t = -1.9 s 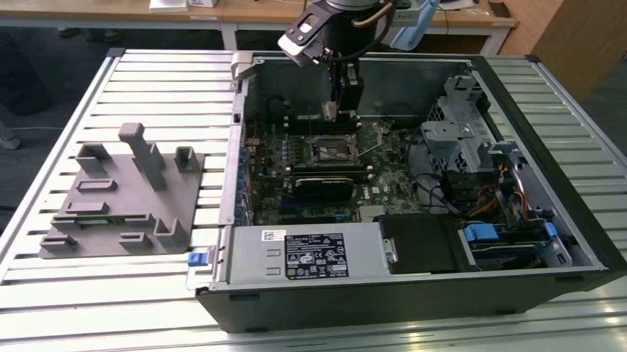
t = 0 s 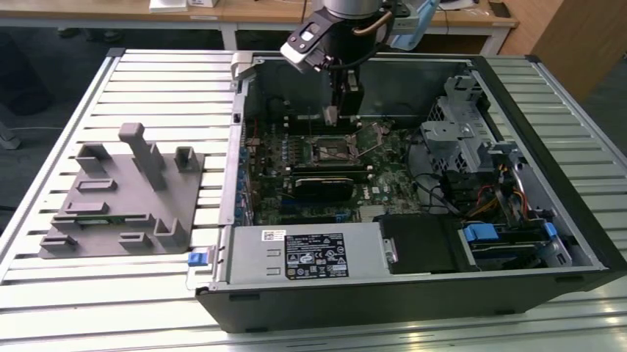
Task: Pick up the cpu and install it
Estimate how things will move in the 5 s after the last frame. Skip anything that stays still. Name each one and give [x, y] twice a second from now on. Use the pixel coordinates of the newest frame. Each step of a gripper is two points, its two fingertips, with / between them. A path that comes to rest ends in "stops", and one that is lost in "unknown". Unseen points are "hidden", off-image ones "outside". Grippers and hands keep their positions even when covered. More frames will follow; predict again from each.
silver CPU chip: [340, 115] [340, 117] [340, 118] [340, 119] [340, 120] [340, 121] [340, 122] [339, 124] stops
gripper: [342, 130]/[338, 112] [342, 131]/[337, 113] [341, 131]/[337, 114] [341, 134]/[337, 116] [341, 135]/[337, 117] [341, 136]/[337, 118] [340, 137]/[337, 120] [340, 138]/[336, 121] stops

